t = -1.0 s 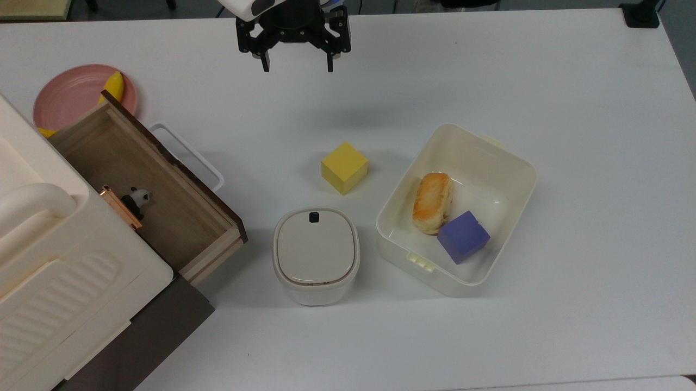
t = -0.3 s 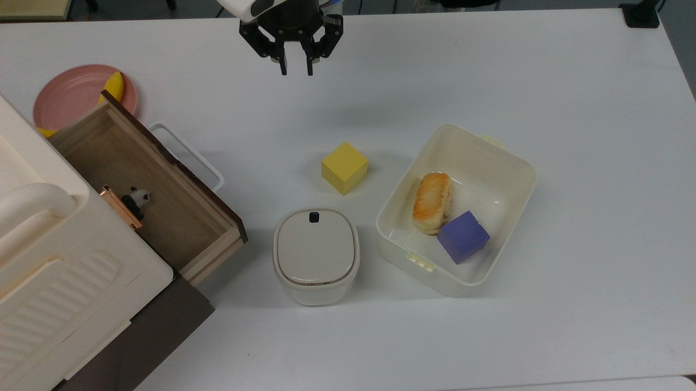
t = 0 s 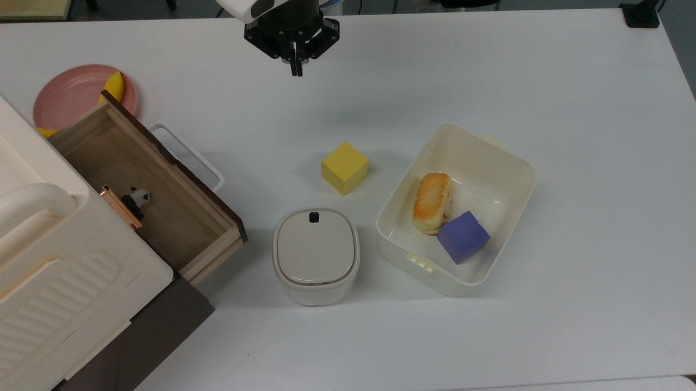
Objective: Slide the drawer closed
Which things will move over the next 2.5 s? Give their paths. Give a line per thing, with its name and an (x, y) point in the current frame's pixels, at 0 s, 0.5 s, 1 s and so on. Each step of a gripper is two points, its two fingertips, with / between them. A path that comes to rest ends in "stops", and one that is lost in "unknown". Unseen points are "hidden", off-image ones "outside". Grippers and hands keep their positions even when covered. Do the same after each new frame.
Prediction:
brown wooden drawer with white handle: (137, 198) (137, 198) (134, 199) (103, 221) (83, 238) (83, 238)
black robot gripper: (295, 76)/(300, 76) (268, 109)/(272, 111) (226, 153)/(231, 155) (176, 181)/(181, 184) (141, 191)/(145, 194) (136, 192)/(140, 195)

